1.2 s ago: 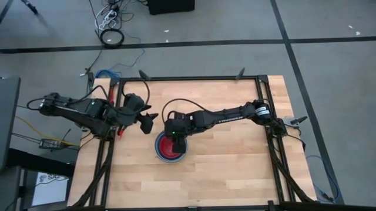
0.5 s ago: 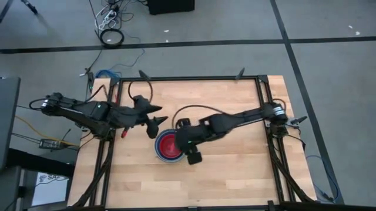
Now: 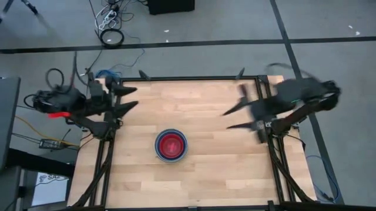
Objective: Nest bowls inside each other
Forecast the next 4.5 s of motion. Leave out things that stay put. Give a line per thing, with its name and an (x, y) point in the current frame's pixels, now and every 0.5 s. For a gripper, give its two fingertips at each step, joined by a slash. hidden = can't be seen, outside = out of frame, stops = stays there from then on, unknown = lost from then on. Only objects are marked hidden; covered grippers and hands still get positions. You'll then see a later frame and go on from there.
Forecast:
robot's left gripper: (141, 90)/(143, 102) (139, 89)/(143, 101) (138, 86)/(143, 96) (136, 94)/(139, 104) (142, 100)/(145, 109) (144, 103)/(147, 113) (147, 109)/(150, 118) stops
robot's right gripper: (221, 129)/(218, 118) (270, 105)/(267, 95) (269, 102)/(267, 92) (266, 105)/(265, 96) (250, 110)/(251, 102) (240, 113)/(241, 105) (232, 115)/(234, 108) stops

